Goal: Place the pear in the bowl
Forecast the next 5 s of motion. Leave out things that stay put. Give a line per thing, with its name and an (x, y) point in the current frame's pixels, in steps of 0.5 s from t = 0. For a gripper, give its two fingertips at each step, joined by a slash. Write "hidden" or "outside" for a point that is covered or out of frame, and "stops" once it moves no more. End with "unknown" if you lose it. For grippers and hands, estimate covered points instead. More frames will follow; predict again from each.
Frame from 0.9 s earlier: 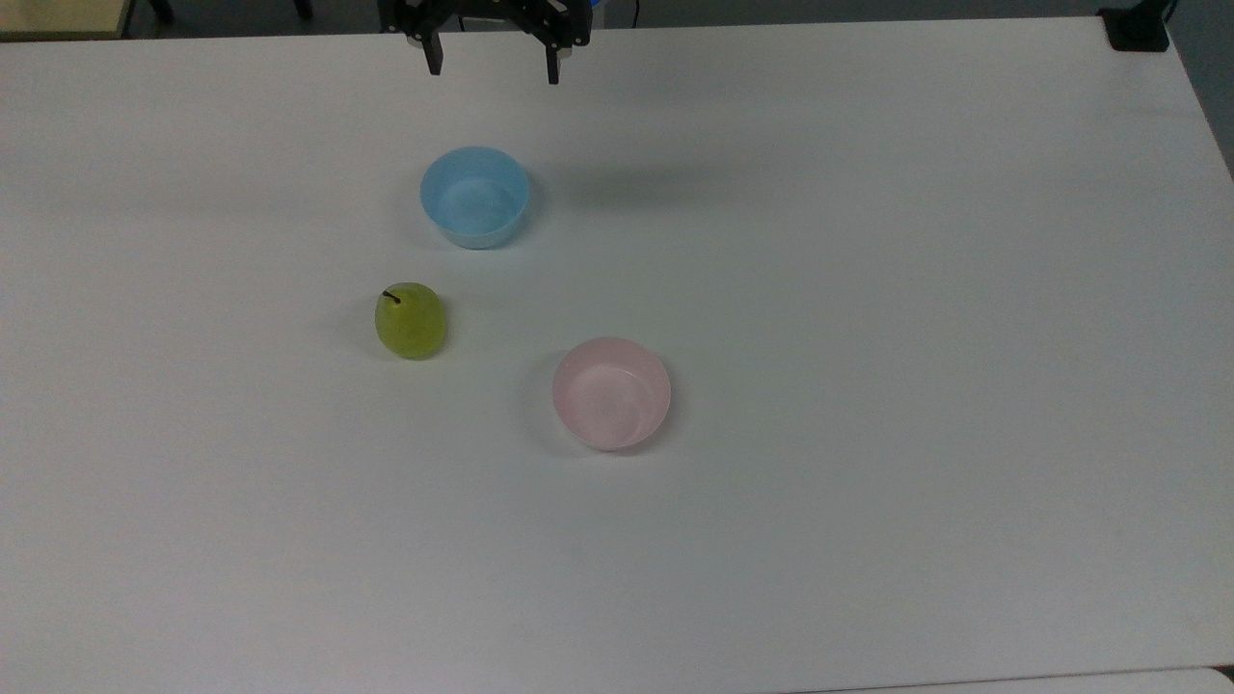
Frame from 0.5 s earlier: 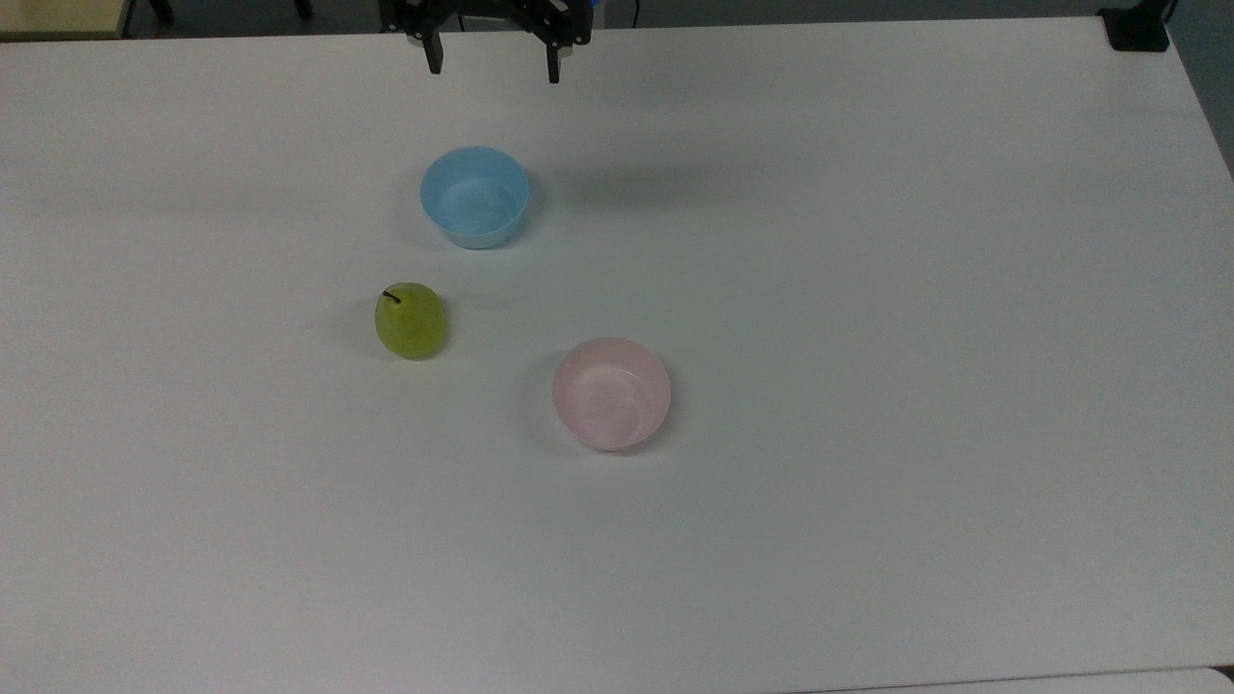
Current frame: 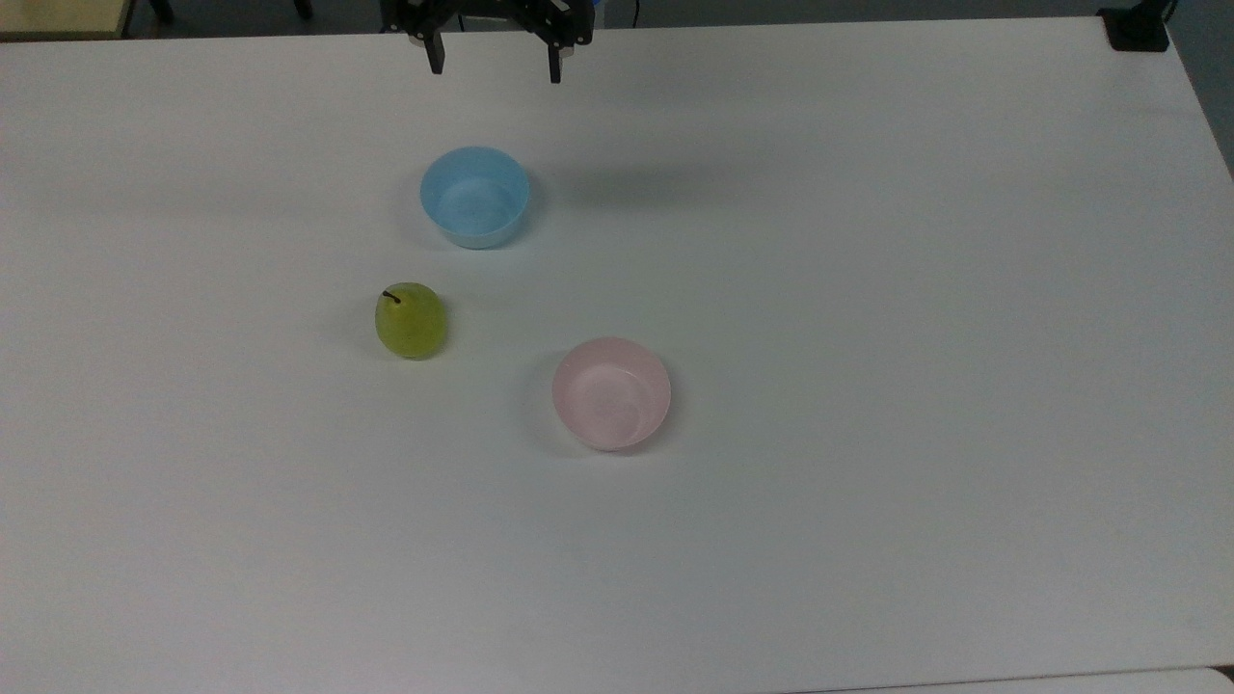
green pear: (411, 320) (411, 320) (411, 320) (411, 320) (411, 320) (411, 321) (408, 321) (391, 292) (428, 274) (540, 308) (600, 367)
gripper: (444, 67)/(551, 74) (424, 76)/(530, 78) (366, 135)/(468, 133) (354, 223)/(449, 221) (353, 290)/(442, 286) (362, 320)/(448, 315) (378, 330)/(435, 326) (357, 305)/(417, 301) (368, 270)/(435, 270) (510, 294)/(576, 293) (568, 375)/(630, 374)

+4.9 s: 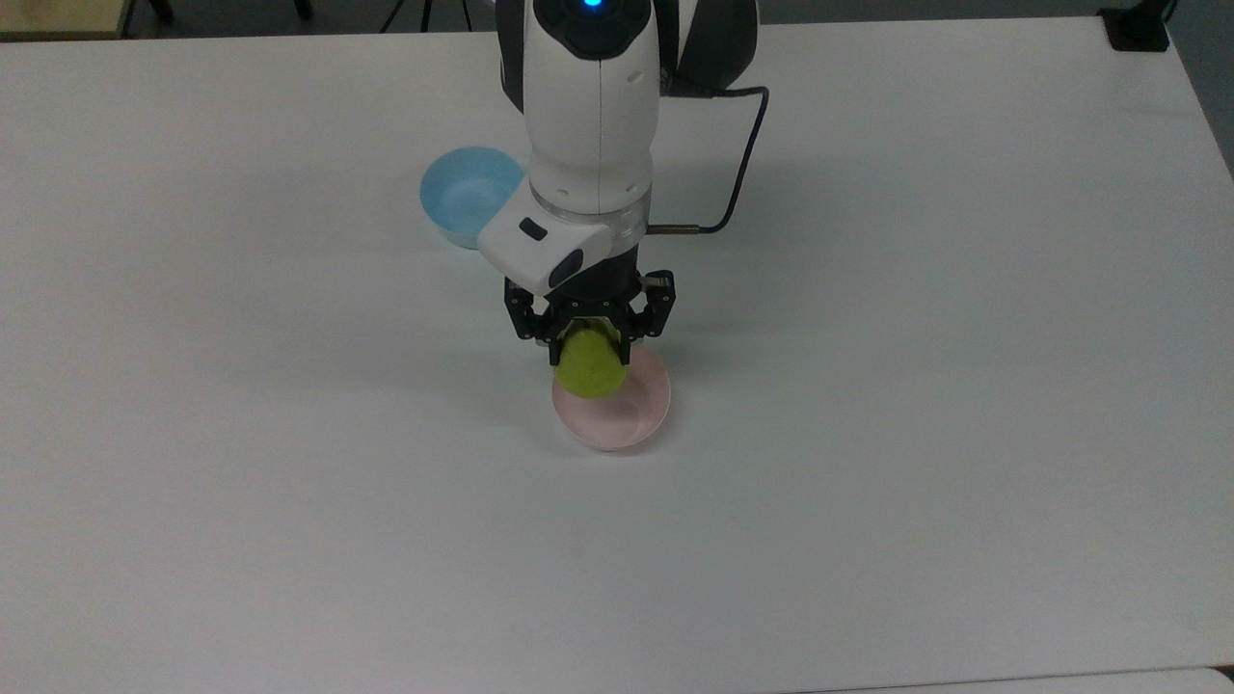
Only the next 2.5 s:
green pear: (592, 359) (621, 389) (618, 397) stops
gripper: (557, 358)/(620, 357) (591, 393)/(650, 390) (590, 400)/(651, 397) (568, 371)/(649, 369) (481, 184)/(586, 192) (455, 93)/(560, 103)

